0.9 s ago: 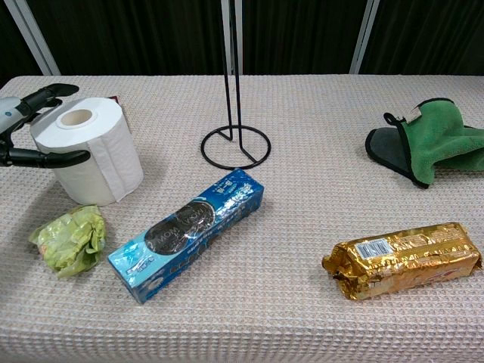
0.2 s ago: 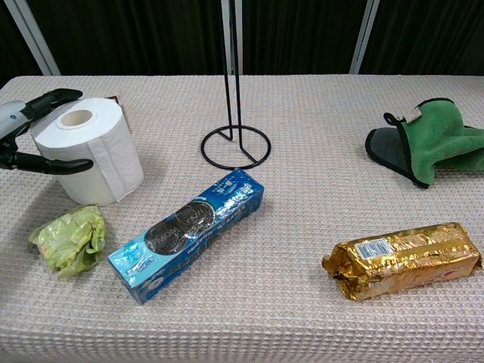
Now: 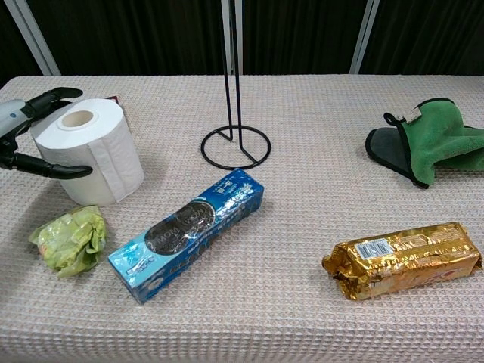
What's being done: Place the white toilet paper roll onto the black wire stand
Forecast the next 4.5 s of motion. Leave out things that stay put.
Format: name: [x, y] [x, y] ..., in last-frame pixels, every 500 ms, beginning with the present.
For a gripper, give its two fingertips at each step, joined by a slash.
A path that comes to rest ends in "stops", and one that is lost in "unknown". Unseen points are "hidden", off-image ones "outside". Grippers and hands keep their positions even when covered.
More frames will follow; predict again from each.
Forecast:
white toilet paper roll: [89, 151] [77, 124] [64, 4] hidden hidden [227, 6] [221, 35] [235, 92] [237, 116] [237, 116]
robot gripper: [92, 170]/[82, 92] [79, 147]/[67, 59] outside outside outside outside [222, 30]/[213, 0] [222, 39]/[208, 0] [152, 28]/[140, 0] outside

